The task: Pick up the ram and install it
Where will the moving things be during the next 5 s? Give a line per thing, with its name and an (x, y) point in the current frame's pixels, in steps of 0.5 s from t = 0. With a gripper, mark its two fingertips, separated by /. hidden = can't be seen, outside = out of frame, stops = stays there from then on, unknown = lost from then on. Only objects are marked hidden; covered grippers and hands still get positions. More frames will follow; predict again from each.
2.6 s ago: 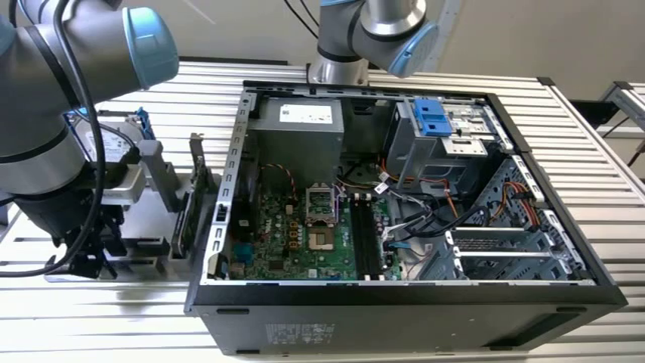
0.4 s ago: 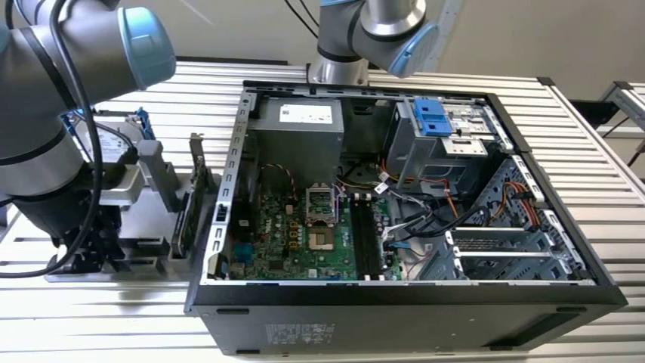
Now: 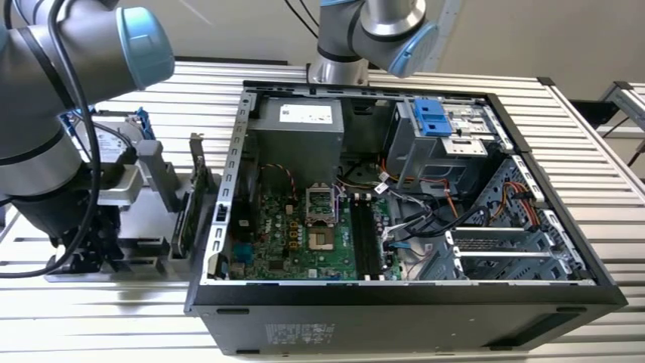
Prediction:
gripper: (97, 290)/(120, 236) (97, 290)/(120, 236) (97, 290)/(120, 236) (96, 290)/(120, 236) (113, 266)/(113, 266) (113, 266)/(113, 266) (112, 266)/(112, 266) (112, 266)/(112, 266) (111, 265)/(111, 265) (110, 263)/(110, 263) (108, 261)/(108, 261)

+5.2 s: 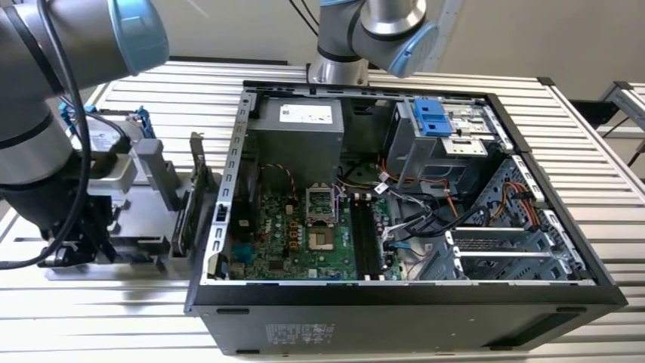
RAM stick: (97, 257) (95, 255) (93, 254) (92, 252) (90, 251) (89, 249) (88, 248) (86, 246) (85, 244) (83, 241) (81, 239)
gripper: (107, 261)/(107, 261) (106, 259)/(106, 259) (105, 258)/(105, 258) (103, 256)/(103, 256) (103, 255)/(103, 255) (102, 254)/(102, 254) (101, 252)/(101, 252) (102, 248)/(102, 248) (100, 245)/(100, 245) (97, 242)/(97, 242) (95, 240)/(95, 240)

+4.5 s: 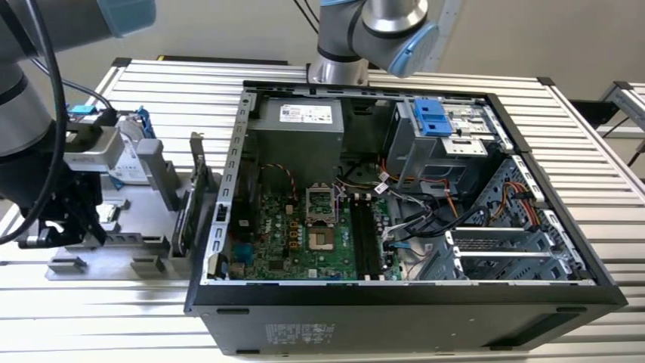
RAM stick: (83, 241) (81, 239) (80, 236) (78, 234) (77, 232) (75, 230) (74, 228) (72, 226) (71, 225) (69, 223) (67, 221)
gripper: (97, 242)/(97, 242) (95, 240)/(95, 240) (94, 238)/(94, 238) (92, 236)/(92, 236) (90, 235)/(90, 235) (89, 233)/(89, 233) (87, 231)/(87, 231) (86, 230)/(86, 230) (85, 228)/(85, 228) (83, 226)/(83, 226) (81, 224)/(81, 224)

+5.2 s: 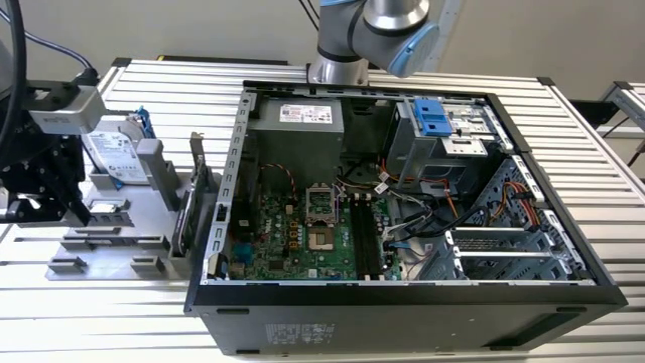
RAM stick: (66, 220) (64, 217) (61, 213) (59, 211) (57, 208) (55, 205) (52, 202) (49, 198) (47, 195) (45, 192) (42, 189)
gripper: (80, 223)/(80, 223) (78, 220)/(78, 220) (75, 217)/(75, 217) (73, 215)/(73, 215) (71, 212)/(71, 212) (68, 209)/(68, 209) (65, 205)/(65, 205) (62, 202)/(62, 202) (59, 199)/(59, 199) (56, 195)/(56, 195) (53, 192)/(53, 192)

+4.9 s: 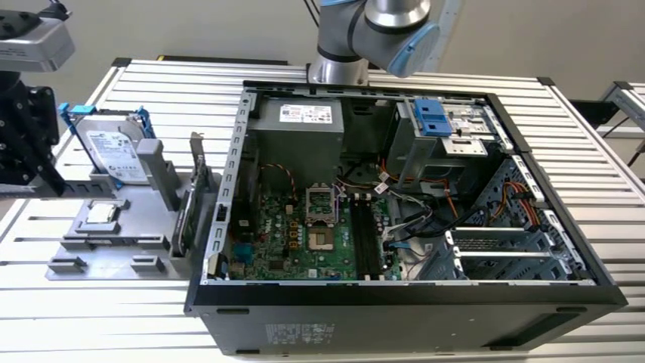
RAM stick: (42, 190) (40, 186) (38, 183) (35, 180) (33, 178) (31, 175) (28, 172) (26, 170) (23, 167) (20, 164) (18, 161)
gripper: (54, 193)/(54, 193) (51, 189)/(51, 189) (48, 186)/(48, 186) (46, 183)/(46, 183) (43, 181)/(43, 181) (41, 178)/(41, 178) (39, 175)/(39, 175) (36, 172)/(36, 172) (34, 169)/(34, 169) (31, 167)/(31, 167) (29, 164)/(29, 164)

